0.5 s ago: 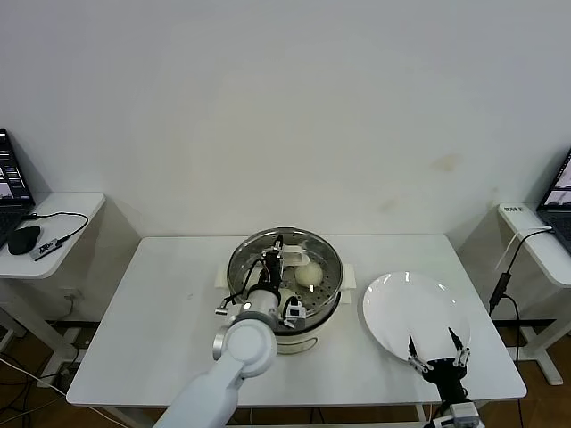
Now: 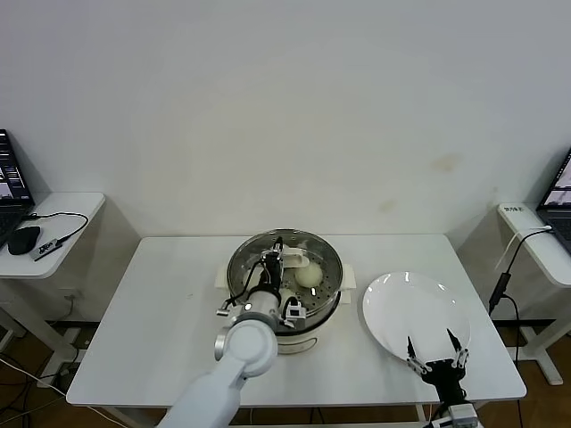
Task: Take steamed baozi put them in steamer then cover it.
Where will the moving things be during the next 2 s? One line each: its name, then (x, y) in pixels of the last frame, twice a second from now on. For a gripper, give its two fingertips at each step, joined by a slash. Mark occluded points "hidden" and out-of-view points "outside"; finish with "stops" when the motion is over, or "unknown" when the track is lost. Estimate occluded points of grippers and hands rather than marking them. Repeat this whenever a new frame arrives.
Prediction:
robot's left gripper: (282, 237)/(283, 239) (282, 235)/(283, 243) (273, 232)/(279, 256) (249, 255)/(271, 283) (178, 306)/(222, 316)
robot's right gripper: (447, 328)/(410, 334) (445, 329)/(409, 335) (444, 330)/(407, 337) (442, 332)/(405, 339) (434, 336)/(397, 345)

